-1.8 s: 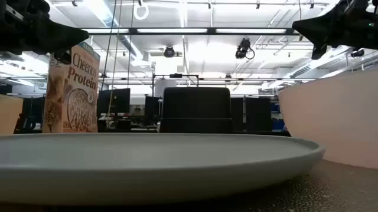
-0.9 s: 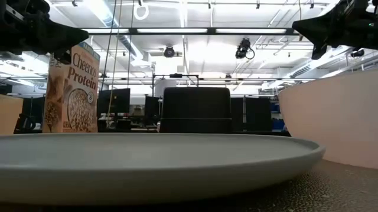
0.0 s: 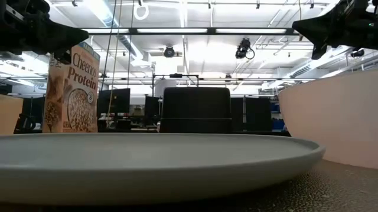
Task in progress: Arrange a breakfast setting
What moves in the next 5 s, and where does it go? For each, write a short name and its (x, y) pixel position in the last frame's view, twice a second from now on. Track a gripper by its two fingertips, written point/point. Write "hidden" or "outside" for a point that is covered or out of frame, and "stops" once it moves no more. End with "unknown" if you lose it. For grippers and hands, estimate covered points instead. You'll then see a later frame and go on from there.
robot's left gripper: (87, 36)/(87, 36) (89, 32)/(88, 32) (87, 8)/(87, 8) outside (71, 22)/(71, 22) (38, 59)/(41, 57) (51, 48)/(56, 44) (36, 67)/(45, 63) (38, 66)/(55, 68) (51, 80)/(69, 79) (52, 77)/(68, 76)
robot's right gripper: (288, 21)/(288, 22) (288, 21)/(288, 22) (288, 21)/(288, 22) (291, 12)/(290, 13) outside outside outside outside outside outside outside

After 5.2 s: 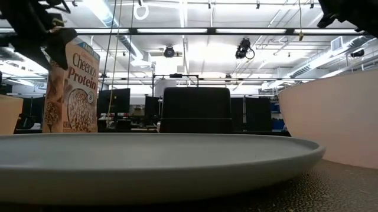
robot's left gripper: (51, 68)/(66, 68) (56, 70)/(68, 74) (63, 75)/(75, 80) (96, 27)/(106, 28) (78, 1)/(86, 3) outside/(50, 0) (43, 8)/(51, 10) (41, 14)/(63, 15) (61, 23)/(79, 23) (56, 21)/(75, 23) (56, 26)/(75, 28)

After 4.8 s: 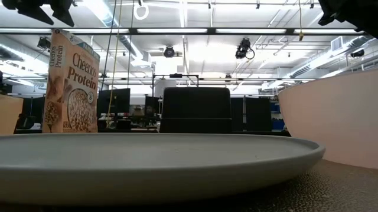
robot's left gripper: (55, 24)/(75, 25) (52, 30)/(72, 33) (57, 31)/(76, 32) (55, 37)/(74, 38) (52, 49)/(71, 52) (54, 60)/(77, 61) (60, 74)/(82, 74) (55, 94)/(78, 95) (53, 107)/(76, 108) (54, 111)/(73, 112) (56, 112)/(69, 115)

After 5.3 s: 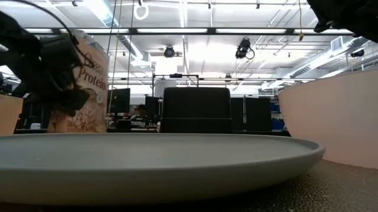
Cheerios Protein cereal box: (80, 87) (104, 64) (120, 43) (135, 24) (154, 4) (169, 0) (169, 0) (165, 1) (179, 8) (192, 15) (202, 21)
robot's left gripper: (65, 110)/(76, 112) (85, 84)/(93, 84) (96, 58)/(102, 55) (100, 50)/(100, 46) (115, 25)/(111, 18) (119, 9)/outside (107, 1)/outside (84, 1)/outside outside (110, 2)/outside (122, 19)/(106, 8)
robot's right gripper: outside outside outside (294, 2)/(293, 4) (267, 37)/(266, 38) (265, 31)/(264, 33) (270, 51)/(270, 53) (288, 54)/(288, 54) (286, 53)/(286, 53) (310, 21)/(310, 22) outside

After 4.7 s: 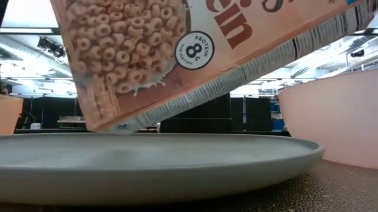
Cheerios Protein cereal box: (198, 18) (204, 24) (208, 26) (210, 26) (218, 34) (221, 36) (221, 35) (221, 35) (221, 35) (222, 33) (230, 30)
robot's left gripper: (114, 15)/(97, 0) (122, 19)/(106, 8) (123, 20)/(109, 10) (127, 20)/(111, 7) outside (91, 9)/outside (89, 59)/(73, 45) (100, 75)/(78, 60) (120, 77)/(95, 61) (126, 80)/(104, 66) (125, 55)/(107, 41)

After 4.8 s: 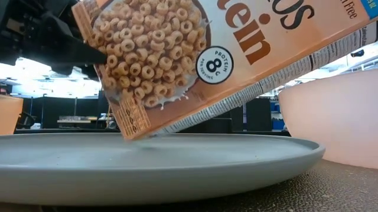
Cheerios Protein cereal box: (226, 31) (236, 30) (247, 30) (249, 31) (251, 24) (253, 2) (260, 2) (266, 8) (265, 10) (263, 9) (261, 8)
robot's left gripper: (127, 67)/(107, 55) (130, 48)/(114, 34) (140, 36)/(125, 21) (140, 36)/(125, 22) (138, 28)/(124, 15) outside outside outside outside stops

